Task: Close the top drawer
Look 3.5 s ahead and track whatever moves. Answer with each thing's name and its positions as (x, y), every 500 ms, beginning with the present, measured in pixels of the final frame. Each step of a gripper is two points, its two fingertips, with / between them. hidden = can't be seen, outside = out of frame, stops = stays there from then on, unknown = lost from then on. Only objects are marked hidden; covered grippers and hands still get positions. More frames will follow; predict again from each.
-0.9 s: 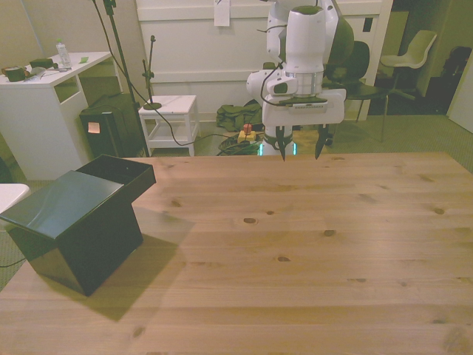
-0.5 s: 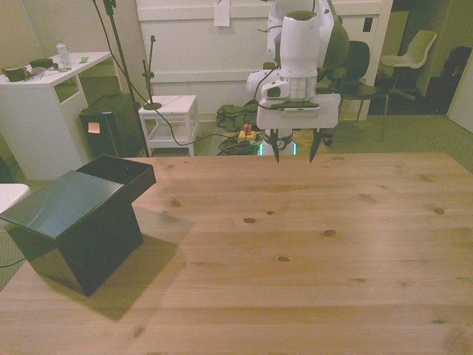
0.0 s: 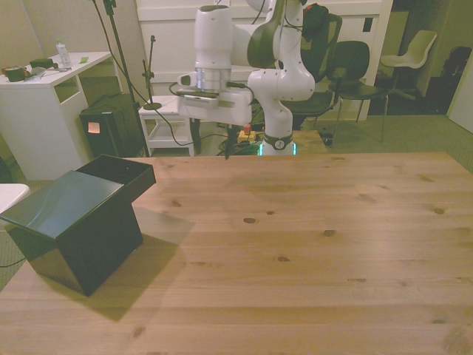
black plastic drawer: (102, 186) (102, 186) (102, 186) (102, 186) (102, 186) (97, 189) (81, 200) (74, 205)
gripper: (197, 151)/(223, 156) (161, 164)/(186, 172) (162, 167)/(189, 175) (163, 166)/(176, 170) (149, 164)/(153, 165) (138, 169)/(138, 169) (124, 176)/(124, 176) (113, 183)/(113, 183)

